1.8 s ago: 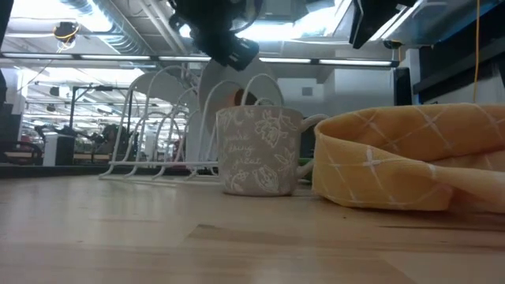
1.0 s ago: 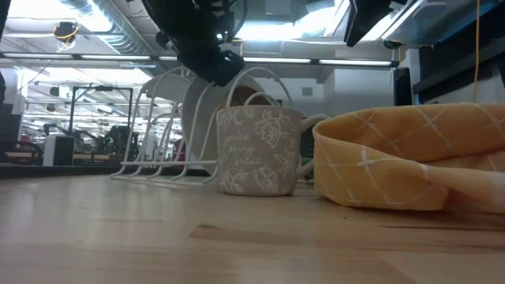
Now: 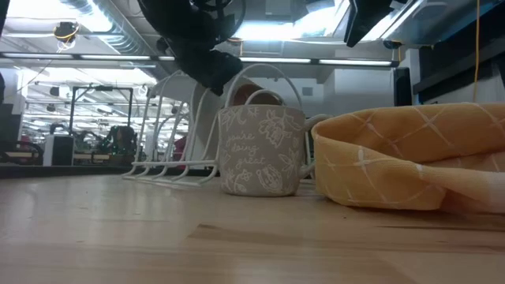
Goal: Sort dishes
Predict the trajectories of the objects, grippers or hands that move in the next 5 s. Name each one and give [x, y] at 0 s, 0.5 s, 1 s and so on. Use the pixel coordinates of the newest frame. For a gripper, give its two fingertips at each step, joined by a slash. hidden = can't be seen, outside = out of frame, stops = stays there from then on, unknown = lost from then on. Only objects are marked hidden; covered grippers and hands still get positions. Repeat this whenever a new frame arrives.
white plate: [230, 125] [227, 124] [223, 124] [221, 122] [219, 123] [215, 123] stops
robot's left gripper: [212, 88]/[220, 94] [210, 78]/[216, 86] [192, 81]/[197, 89] [186, 81]/[191, 89] [185, 84]/[189, 93] [185, 72]/[190, 80] [196, 51]/[201, 58] [189, 13]/[194, 17] outside stops
robot's right gripper: [349, 47]/[346, 43] [349, 47]/[346, 43] [351, 48]/[348, 44] [351, 48]/[348, 44] [351, 48]/[348, 44] [351, 48]/[348, 44] [350, 56]/[348, 52] [350, 86]/[348, 86] [330, 126]/[330, 127] [348, 158]/[347, 155] [345, 157]/[343, 156]

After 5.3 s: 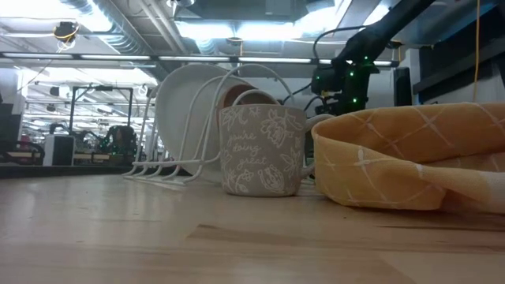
light green plate: [335, 177] [338, 174] [341, 164] [345, 154] [347, 145] [348, 141] [350, 139] [348, 136] [345, 130] [346, 128] [352, 127]
robot's left gripper: [175, 0]/[180, 1] [175, 0]/[180, 1] [175, 0]/[181, 1] [180, 3]/[186, 4] [229, 6]/[237, 1] [262, 77]/[269, 76] [284, 93]/[292, 93] [296, 98]/[304, 97] [296, 107]/[305, 106] [299, 104]/[307, 104] [303, 94]/[311, 94]
robot's right gripper: [345, 158]/[344, 156] [349, 167]/[348, 167] [354, 156]/[354, 155] [347, 130]/[347, 130] [341, 111]/[341, 111] [341, 106]/[341, 106] [340, 103]/[340, 103] [340, 99]/[340, 99] [330, 83]/[330, 83] [332, 81]/[332, 81] [337, 80]/[336, 80]

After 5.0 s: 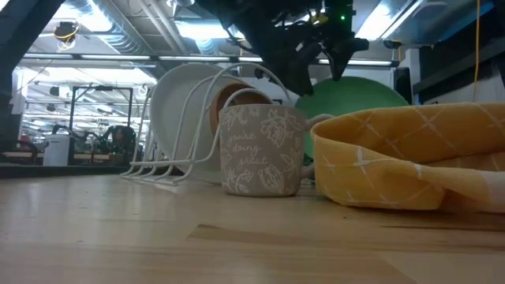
light green plate: [352, 127] [362, 125] [362, 125] [363, 126] [361, 127] [356, 127] [355, 127] [359, 123] [365, 118] [338, 90] [290, 46]
robot's left gripper: [303, 94]/[311, 94] [294, 99]/[301, 100] [290, 102]/[298, 102] [293, 103]/[302, 102] [295, 121]/[304, 120] [303, 123]/[311, 123] [309, 119]/[310, 119] [312, 117]/[312, 117] [316, 109]/[316, 109] [300, 84]/[301, 84] [255, 30]/[255, 30]
robot's right gripper: [337, 80]/[336, 80] [342, 80]/[341, 80] [342, 80]/[341, 80] [341, 81]/[341, 81] [340, 82]/[340, 82] [338, 82]/[337, 82] [339, 81]/[339, 81] [339, 82]/[336, 81] [347, 71]/[343, 69] [351, 28]/[353, 26] [363, 6]/[368, 6]

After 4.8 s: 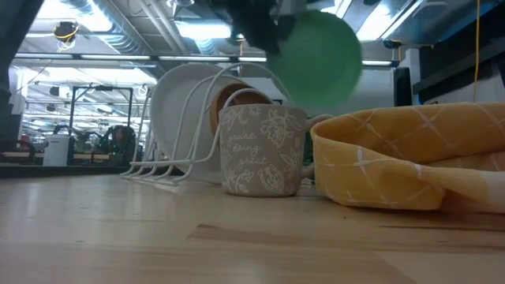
light green plate: [314, 61] [253, 24] [230, 29] [216, 57] [204, 90] [193, 123] [193, 123] [200, 123] stops
robot's left gripper: [278, 53]/[278, 53] [218, 6]/[219, 6] [193, 6]/[194, 6] [181, 29]/[182, 29] [166, 63]/[167, 64] [154, 92]/[156, 92] [149, 92]/[158, 95] [157, 73]/[168, 77] [162, 45]/[173, 45] [163, 30]/[174, 27] [163, 28]/[173, 25]
robot's right gripper: [362, 6]/[366, 6] [359, 18]/[363, 18] [347, 37]/[351, 36] [345, 58]/[349, 56] [343, 67]/[346, 65] [339, 65]/[342, 63] [336, 65]/[339, 64] [336, 65]/[339, 64] [340, 80]/[344, 78] [350, 138]/[355, 138] [357, 163]/[362, 165]

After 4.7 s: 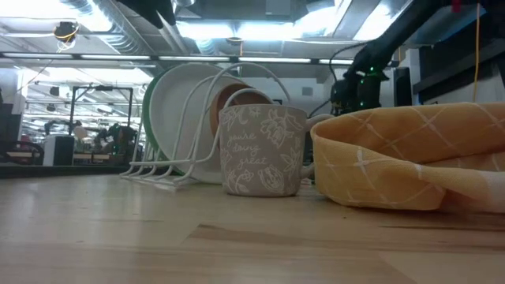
dark teal plate: hidden hidden hidden hidden [355, 135] [343, 116] [323, 85] [309, 64] [307, 60] [308, 62] [309, 64]
robot's left gripper: [163, 28]/[174, 25] [163, 28]/[173, 25] [163, 28]/[173, 25] [163, 28]/[173, 25] [163, 28]/[173, 25] [164, 31]/[175, 30] [196, 26]/[207, 23] [222, 32]/[231, 27] [244, 48]/[253, 43] [250, 57]/[260, 53] [267, 62]/[268, 62]
robot's right gripper: [357, 155]/[362, 156] [357, 167]/[363, 169] [361, 179]/[365, 181] [364, 169]/[365, 169] [362, 135]/[362, 135] [347, 90]/[347, 90] [333, 55]/[333, 55] [320, 39]/[320, 39] [318, 34]/[318, 34] stops

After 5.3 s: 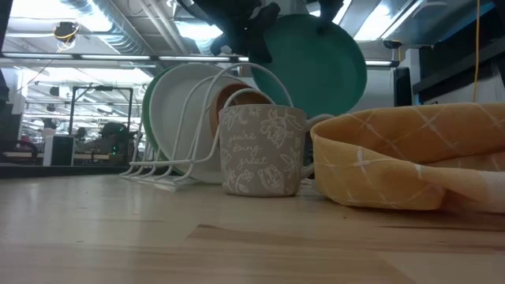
dark teal plate: [309, 66] [307, 61] [305, 44] [271, 26] [225, 30] [201, 51] [188, 73] [182, 96] [189, 124] stops
robot's left gripper: [267, 62]/[268, 61] [266, 62]/[267, 62] [269, 44]/[270, 44] [242, 16]/[243, 16] [192, 11]/[193, 11] [170, 25]/[172, 26] [162, 44]/[164, 44] [150, 71]/[154, 72] [153, 77]/[161, 80] [158, 46]/[167, 46] [111, 40]/[119, 38]
robot's right gripper: [318, 34]/[318, 34] [317, 34]/[317, 34] [334, 17]/[336, 14] outside outside outside outside outside outside outside outside

